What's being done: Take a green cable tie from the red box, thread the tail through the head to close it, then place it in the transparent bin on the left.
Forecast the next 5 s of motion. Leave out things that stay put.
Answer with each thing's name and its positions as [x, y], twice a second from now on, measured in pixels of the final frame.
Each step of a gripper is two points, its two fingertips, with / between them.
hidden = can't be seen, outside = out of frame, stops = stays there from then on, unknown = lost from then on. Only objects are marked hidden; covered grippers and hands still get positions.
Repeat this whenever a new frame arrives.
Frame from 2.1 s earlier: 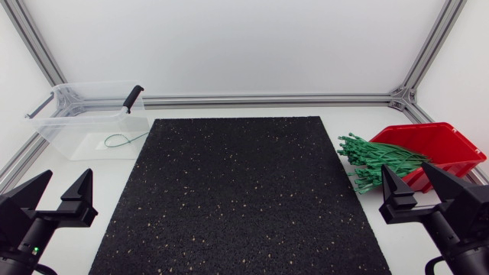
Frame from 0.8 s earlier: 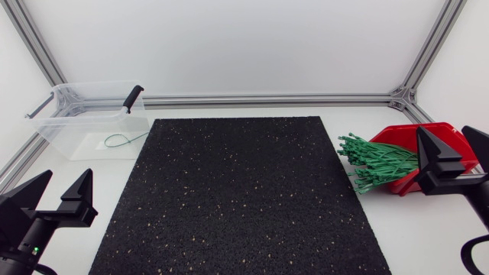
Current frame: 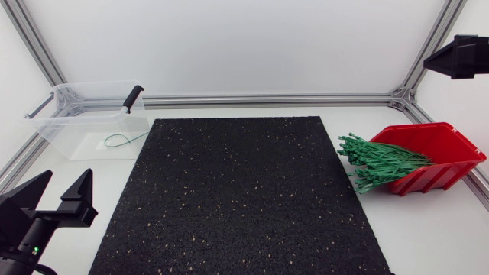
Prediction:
robot's right gripper: [421, 63]/[467, 62] [422, 110]/[447, 89] [450, 152]/[438, 113] [441, 165]/[425, 129] [420, 186]/[408, 153] [406, 183]/[398, 159] [400, 179]/[396, 163] [396, 179]/[393, 164] [393, 178]/[391, 168] [394, 174]/[393, 169] [393, 175]/[393, 174]

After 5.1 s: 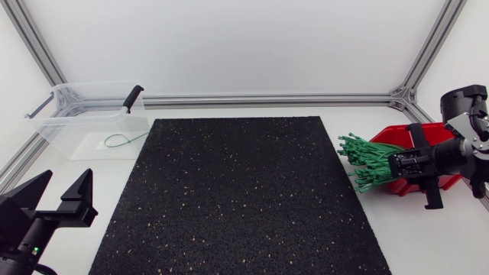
green cable tie: [400, 165] [413, 150] [419, 108] [372, 102] [309, 156] [277, 183] [272, 190] [269, 191] [266, 190] [262, 192] [257, 192]
robot's left gripper: [53, 172]/[96, 170] [53, 172]/[96, 170] [53, 172]/[96, 170] [53, 172]/[96, 170] [53, 172]/[96, 170] [53, 172]/[96, 171] [60, 168]/[101, 169] [54, 131]/[91, 130] [121, 137]/[136, 127] [167, 142]/[176, 158] [187, 138]/[181, 171]
robot's right gripper: [394, 174]/[394, 174] [395, 145]/[395, 145] [416, 76]/[416, 76] [383, 54]/[383, 54] [308, 103]/[308, 103] [273, 120]/[273, 120] [267, 132]/[267, 132] [265, 129]/[265, 129] [262, 128]/[262, 128] [256, 136]/[256, 136] [250, 138]/[250, 138]

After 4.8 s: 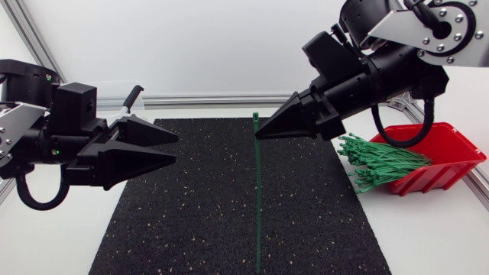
green cable tie: [259, 192] [253, 190] [247, 188] [244, 185] [246, 169] [252, 166] [245, 168] [242, 176] [241, 186] stops
robot's left gripper: [179, 140]/[175, 163] [202, 127]/[194, 167] [235, 156]/[231, 188] [245, 154]/[244, 178] [247, 152]/[248, 169] [243, 146]/[244, 162] [245, 139]/[246, 155] [250, 142]/[251, 157] [249, 142]/[250, 153] [249, 142]/[250, 149] [249, 144]/[250, 147]
robot's right gripper: [253, 138]/[253, 138] [246, 136]/[246, 136] [244, 139]/[244, 139] [242, 132]/[242, 132] [242, 135]/[242, 135] [252, 132]/[252, 132] [243, 135]/[243, 135] [241, 133]/[241, 133] [243, 129]/[243, 129] stops

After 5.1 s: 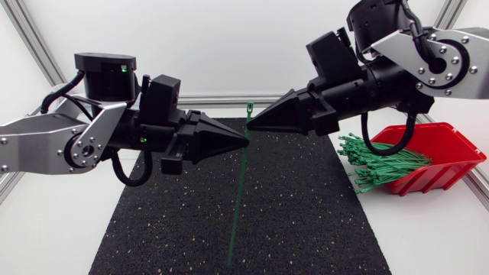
green cable tie: [241, 184] [240, 182] [238, 179] [236, 176] [236, 172] stops
robot's left gripper: [249, 144]/[250, 146] [249, 142]/[249, 142] [241, 131]/[241, 131] [243, 131]/[243, 131] [243, 130]/[243, 130] [243, 130]/[243, 131] [226, 107]/[229, 116] [237, 98]/[238, 109] [246, 105]/[246, 113] [246, 107]/[246, 111] [247, 109]/[247, 111]
robot's right gripper: [244, 127]/[244, 127] [244, 127]/[244, 127] [250, 148]/[252, 141] [235, 154]/[237, 146] [233, 147]/[233, 144] stops

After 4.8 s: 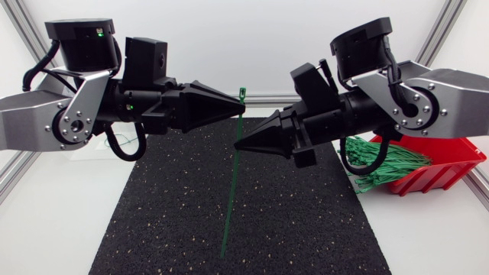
green cable tie: [234, 173] [234, 172] [234, 172] [233, 173] [233, 174] [233, 174] [232, 173] [224, 168] [213, 161] [208, 160] [211, 165]
robot's left gripper: [246, 108]/[246, 112] [248, 114]/[248, 114] [247, 112]/[247, 112] [247, 110]/[247, 111] [243, 105]/[244, 107] [243, 105]/[244, 106] [243, 107]/[243, 107] [230, 90]/[230, 90] [218, 88]/[218, 88] [216, 89]/[216, 89] [224, 96]/[224, 96]
robot's right gripper: [232, 146]/[232, 146] [232, 146]/[232, 146] [231, 146]/[231, 146] [231, 146]/[231, 146] [231, 148]/[231, 148] [231, 148]/[231, 148] [231, 149]/[231, 149] [246, 154]/[250, 143] [280, 176]/[290, 150] [291, 165]/[302, 134] [287, 202]/[290, 159]

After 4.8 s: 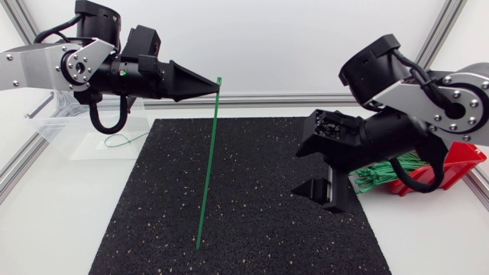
green cable tie: [209, 163] [215, 168] [219, 169] [222, 172] stops
robot's left gripper: [220, 91]/[220, 91] [226, 99]/[226, 99] [233, 100]/[233, 100] [236, 102]/[236, 102] [239, 105]/[239, 105] stops
robot's right gripper: [288, 194]/[295, 155] [280, 204]/[277, 159] [274, 200]/[258, 160] [258, 194]/[235, 167] [239, 217]/[210, 208] [217, 236]/[194, 234] [215, 236]/[201, 234] [215, 236]/[206, 235] [210, 236]/[204, 235] [210, 234]/[206, 234] [208, 233]/[206, 233]

